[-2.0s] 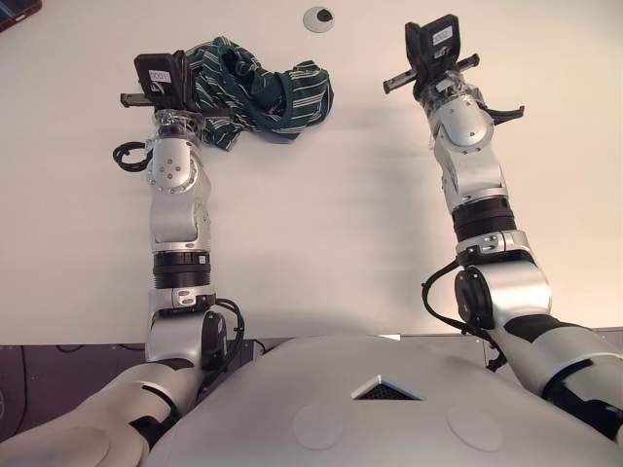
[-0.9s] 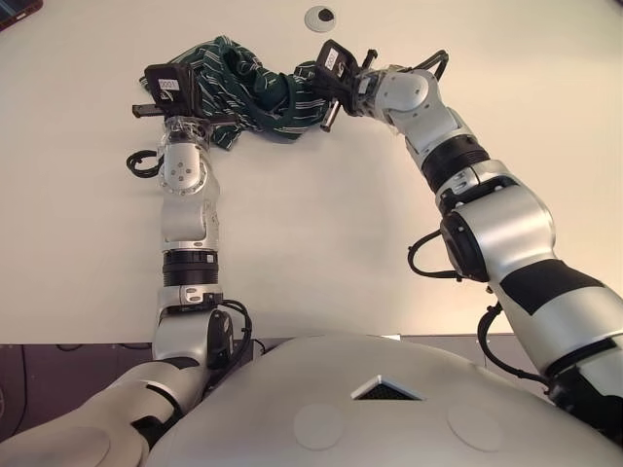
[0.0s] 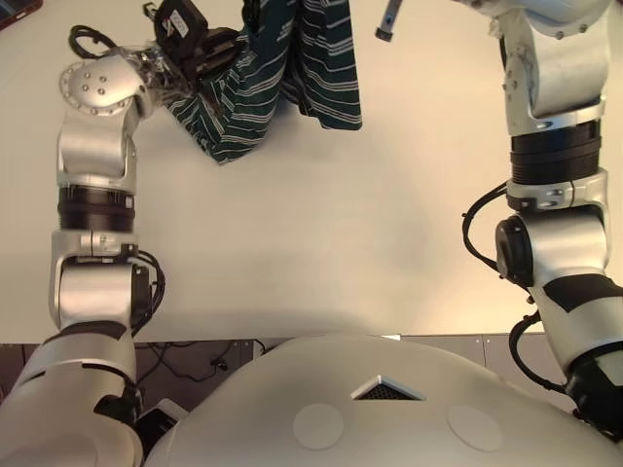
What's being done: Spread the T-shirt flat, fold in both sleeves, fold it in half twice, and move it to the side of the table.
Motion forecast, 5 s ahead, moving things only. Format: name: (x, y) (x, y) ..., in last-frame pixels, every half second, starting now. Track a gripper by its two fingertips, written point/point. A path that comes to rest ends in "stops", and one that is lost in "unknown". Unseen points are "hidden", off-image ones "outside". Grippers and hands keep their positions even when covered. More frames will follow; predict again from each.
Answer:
green striped T-shirt: (270, 73) (276, 101) (297, 113) (288, 137) (279, 161) (271, 185) (264, 148) (258, 110) (251, 73) (231, 30) (313, 60)
left gripper: (238, 33)/(245, 42) (245, 62)/(254, 78) (237, 50)/(250, 69) (241, 69)/(255, 89) (245, 88)/(260, 108) (249, 107)/(265, 127) (237, 72)/(249, 87) (225, 36)/(234, 47) (212, 1)/(218, 7) outside outside
right gripper: outside (322, 16)/(321, 23) (446, 120)/(446, 126) (429, 120)/(429, 126) (411, 120)/(411, 126) (394, 120)/(394, 126) outside outside outside outside outside

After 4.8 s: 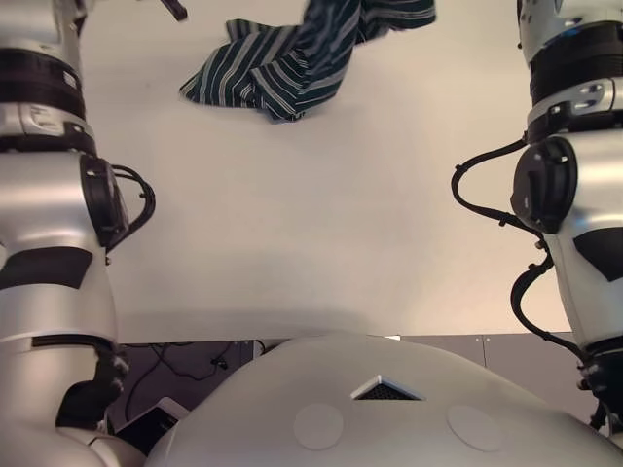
green striped T-shirt: (303, 53) (329, 72) (324, 79) (319, 87) (317, 91) (319, 89) (324, 94) (330, 110) (336, 126) stops
left gripper: outside (265, 81)/(270, 88) (285, 87)/(288, 95) (305, 93)/(307, 103) (303, 87)/(306, 98) (267, 64)/(275, 77) (232, 43)/(246, 55) (200, 24)/(218, 33) (167, 5)/(190, 11) (182, 18)/(204, 24) (197, 32)/(218, 37)
right gripper: outside (419, 0)/(417, 2) (417, 22)/(415, 26) (415, 43)/(414, 49) (417, 48)/(417, 55) (426, 26)/(426, 34) (419, 12)/(419, 20) (389, 8)/(388, 16) (359, 4)/(357, 12) (335, 62)/(334, 75) (311, 119)/(311, 139)

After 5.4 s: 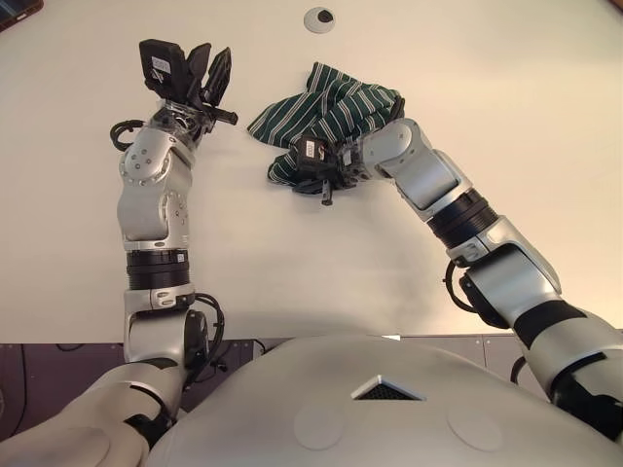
green striped T-shirt: (336, 126) (334, 110) (330, 79) (339, 78) (340, 79) (341, 80) (338, 80) (295, 35) (283, 23) (290, 42) (319, 139)
left gripper: (209, 43)/(229, 48) (214, 18)/(238, 22) (228, 19)/(255, 26) (234, 97)/(252, 132) (234, 109)/(248, 148) (267, 105)/(277, 142) (274, 112)/(277, 124) outside outside outside (197, 166)/(198, 175)
right gripper: (291, 165)/(292, 190) (291, 175)/(292, 183) outside outside outside outside outside outside outside outside (463, 103)/(466, 112)

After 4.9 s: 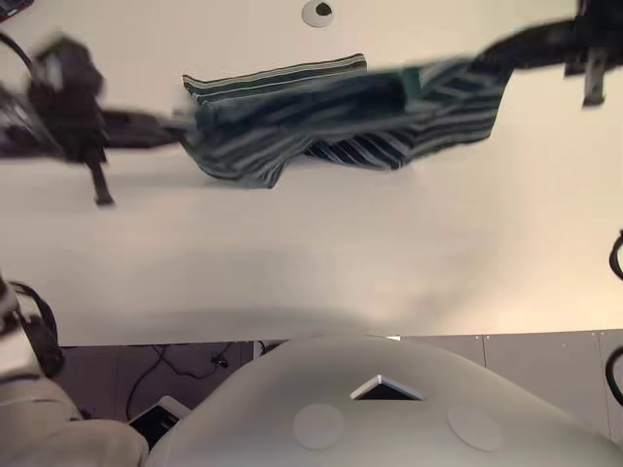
green striped T-shirt: (323, 119) (301, 222) (302, 220) (315, 197) (328, 175) (329, 175) (330, 175) stops
left gripper: (187, 125)/(187, 132) (239, 330)/(243, 345) (220, 166)/(224, 173) (198, 67)/(202, 69) (180, 19)/(186, 20) (186, 115)/(191, 118) (192, 211)/(196, 216) (251, 215)/(255, 220) (268, 198)/(272, 204) (255, 180)/(261, 186) (254, 176)/(260, 182)
right gripper: (473, 59)/(475, 67) (422, 278)/(430, 293) (347, 136)/(347, 143) (362, 95)/(360, 101) (393, 79)/(389, 84) (398, 58)/(393, 63) (402, 37)/(396, 41) (407, 52)/(403, 56) (450, 124)/(444, 132) (472, 196)/(468, 205) (446, 198)/(445, 205)

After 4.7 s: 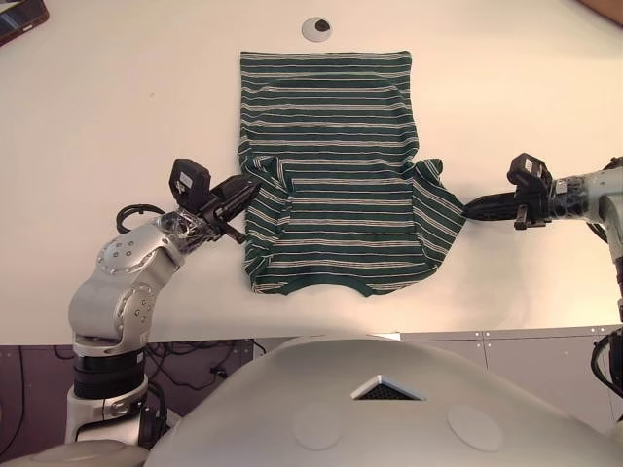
green striped T-shirt: (336, 176) (334, 173) (329, 169) (330, 170) (329, 171) (332, 167) (335, 154) (336, 131) (337, 127) (339, 132) (291, 149)
left gripper: (255, 179)/(261, 185) (253, 174)/(259, 180) (252, 161)/(258, 166) (231, 231)/(237, 258) (264, 236)/(260, 269) (254, 210)/(253, 230) (244, 149)/(247, 158) (249, 74)/(253, 82) (290, 113)/(292, 119) (288, 156)/(290, 161) (256, 82)/(259, 88)
right gripper: (463, 207)/(462, 214) (434, 193)/(434, 199) (362, 219)/(364, 230) (434, 252)/(441, 270) (404, 242)/(411, 262) (409, 207)/(412, 221) (409, 150)/(408, 160) (407, 87)/(406, 96) (403, 72)/(400, 79) (405, 108)/(404, 115) (335, 153)/(334, 160)

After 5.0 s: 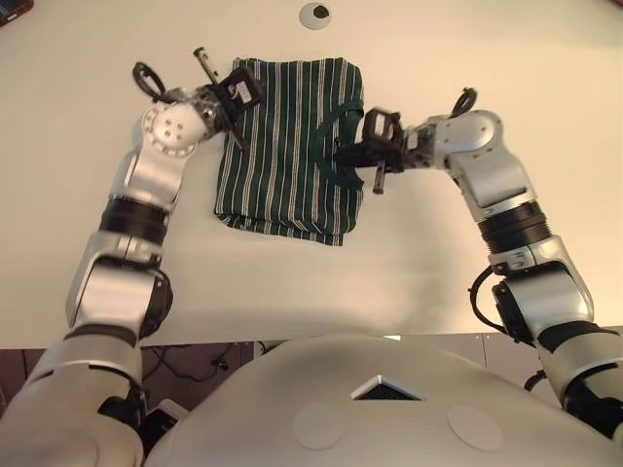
green striped T-shirt: (291, 149) (293, 150) (295, 150) (299, 151) (304, 151) (310, 154) (314, 163) (319, 144) (310, 133) (306, 128) (304, 128)
left gripper: (256, 82)/(259, 88) (254, 134)/(256, 143) (252, 186)/(252, 198) (249, 204)/(250, 217) (246, 200)/(248, 214) (254, 206)/(255, 218) (276, 229)/(276, 235) (258, 139)/(261, 148) (229, 106)/(235, 111) (250, 134)/(255, 139) (270, 164)/(273, 169)
right gripper: (335, 153)/(334, 160) (336, 181)/(334, 194) (337, 209)/(335, 228) (346, 211)/(344, 233) (360, 195)/(360, 219) (371, 194)/(373, 215) (380, 216)/(381, 225) (376, 138)/(376, 148) (387, 65)/(383, 72) (339, 80)/(336, 86) (296, 54)/(292, 60)

